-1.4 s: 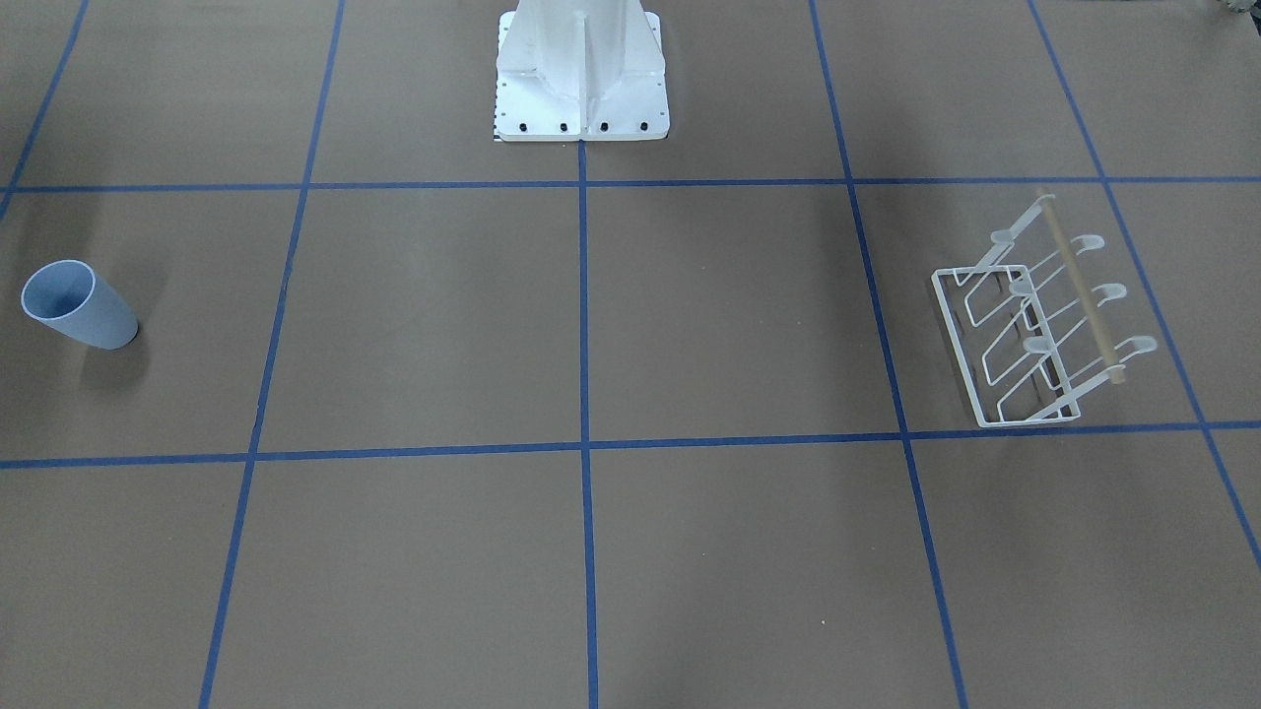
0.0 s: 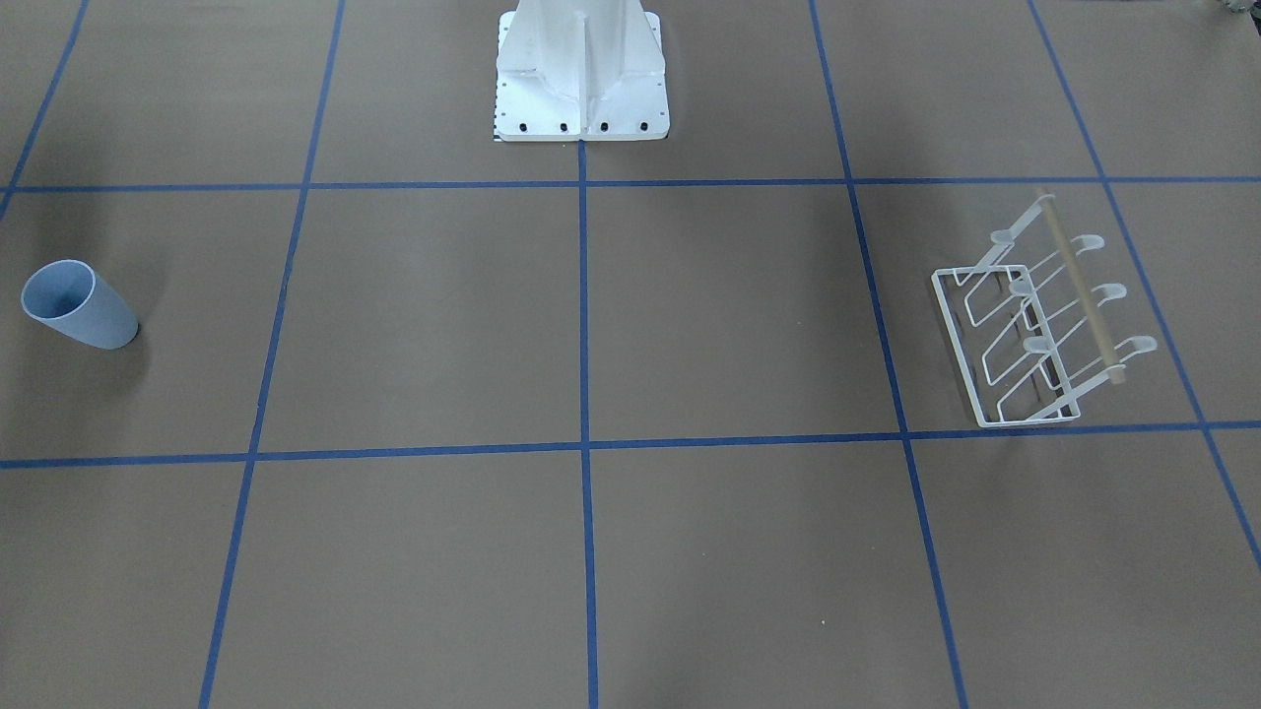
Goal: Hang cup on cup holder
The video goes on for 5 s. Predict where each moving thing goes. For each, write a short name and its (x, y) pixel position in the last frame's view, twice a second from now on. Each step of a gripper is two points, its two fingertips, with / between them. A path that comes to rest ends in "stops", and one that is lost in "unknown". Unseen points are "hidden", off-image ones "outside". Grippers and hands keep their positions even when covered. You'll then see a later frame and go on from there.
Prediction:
light blue cup: (81, 305) (81, 305) (81, 305) (82, 305) (89, 302) (96, 299) (135, 311) (170, 263) (205, 202) (272, 143) (362, 85)
robot's left gripper: outside outside outside outside outside outside outside outside (1203, 239)/(1135, 175) (991, 175)/(945, 96) (816, 97)/(785, 10)
robot's right gripper: outside outside (35, 296)/outside (62, 295)/outside (52, 307)/(39, 312) (56, 303)/(53, 304) (86, 314)/(83, 316) (129, 286)/(126, 287) (154, 215)/(152, 218) (207, 151)/(206, 155) (330, 98)/(330, 102)

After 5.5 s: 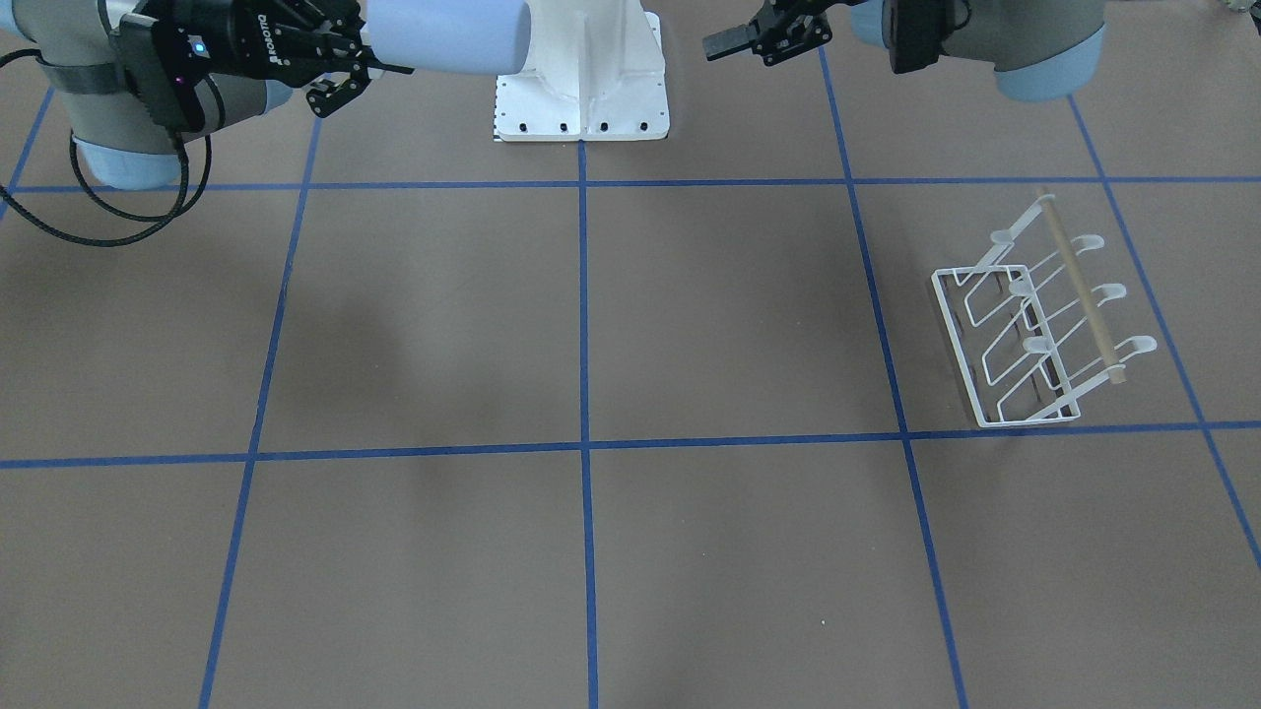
light blue cup: (445, 31) (524, 13) (579, 0) (583, 0) (585, 0) (585, 0) (585, 0) (587, 0) (591, 0) (607, 2) (725, 50)
robot's left gripper: (699, 49)/outside (659, 21)/outside (654, 24)/outside (654, 18)/outside (648, 4)/outside (643, 1)/outside outside outside outside outside (737, 51)/outside
robot's right gripper: (413, 52)/(414, 56) (517, 18)/(518, 22) (545, 5)/(546, 9) outside/(551, 4) (550, 1)/(551, 5) (550, 3)/(550, 7) (551, 3)/(552, 8) outside/(553, 4) outside/(537, 33) outside/(441, 91) (355, 156)/(342, 223)

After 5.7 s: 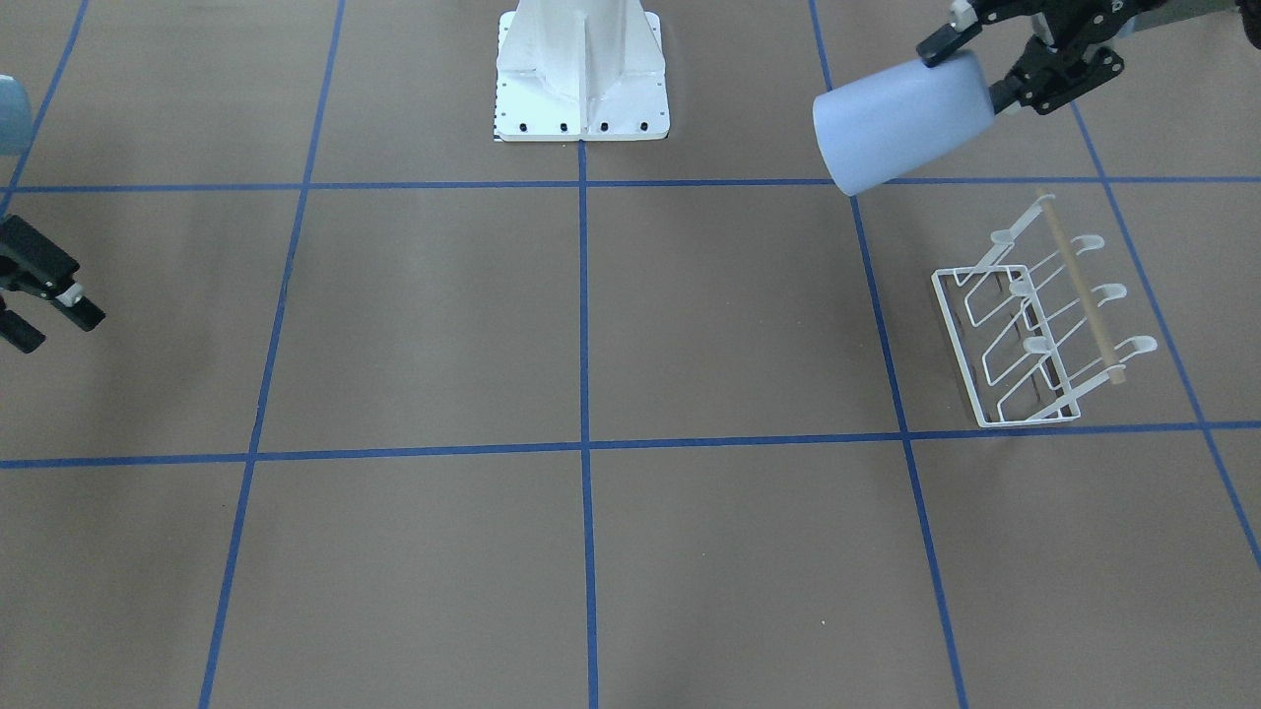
light blue cup: (902, 122) (981, 178) (1038, 228) (1050, 265) (1061, 301) (1066, 329) (1052, 331) (1037, 332) (1027, 342) (1018, 352) (1007, 361)
robot's left gripper: (957, 126)/(923, 69) (1057, 187)/(1011, 140) (1107, 223)/(1053, 184) (1156, 287)/(1087, 262) (1141, 310)/(1072, 294) (1116, 311)/(1050, 297) (1104, 308)/(1040, 295) (1081, 315)/(1020, 302) (1075, 328)/(1015, 315) (1064, 344)/(1005, 332) (1075, 341)/(992, 322)
robot's right gripper: (96, 325)/(42, 346) outside outside outside stops

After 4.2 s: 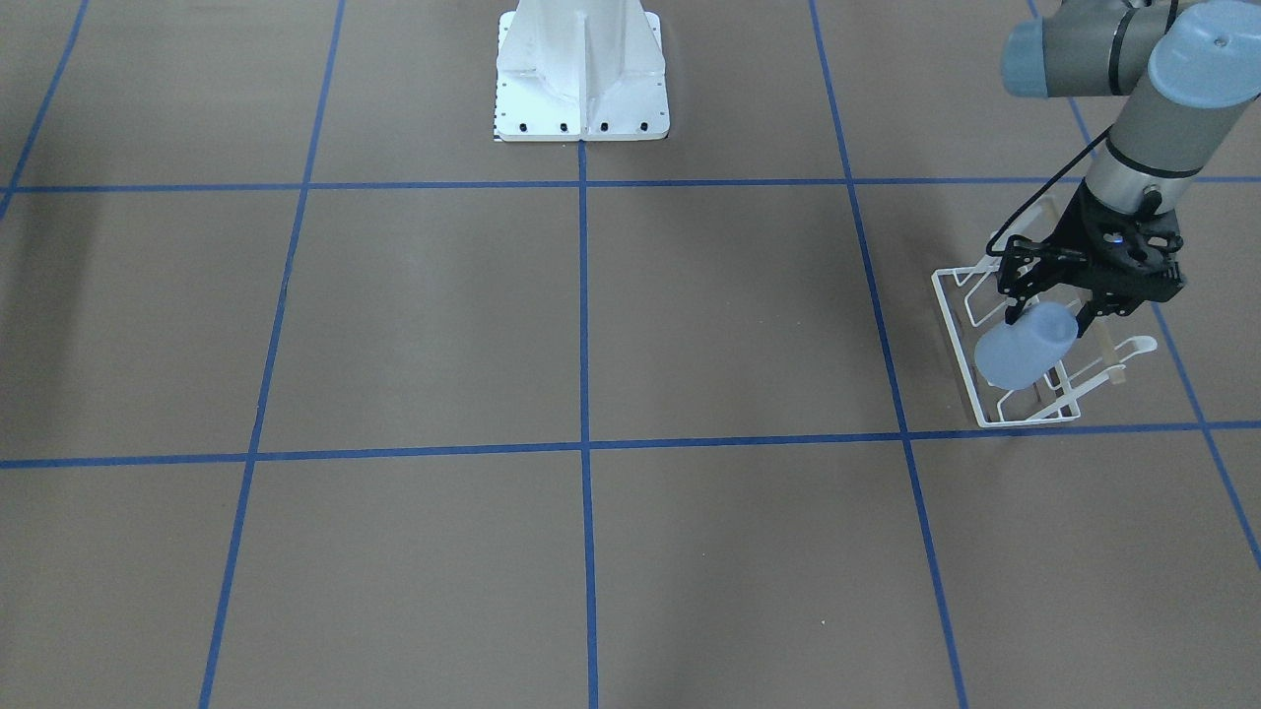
light blue cup: (1025, 347) (1014, 356) (1003, 364) stops
robot's left gripper: (1070, 334)/(1011, 322) (1068, 347)/(999, 332) (1091, 329)/(1005, 311) (1250, 304)/(1146, 284) outside outside outside outside stops

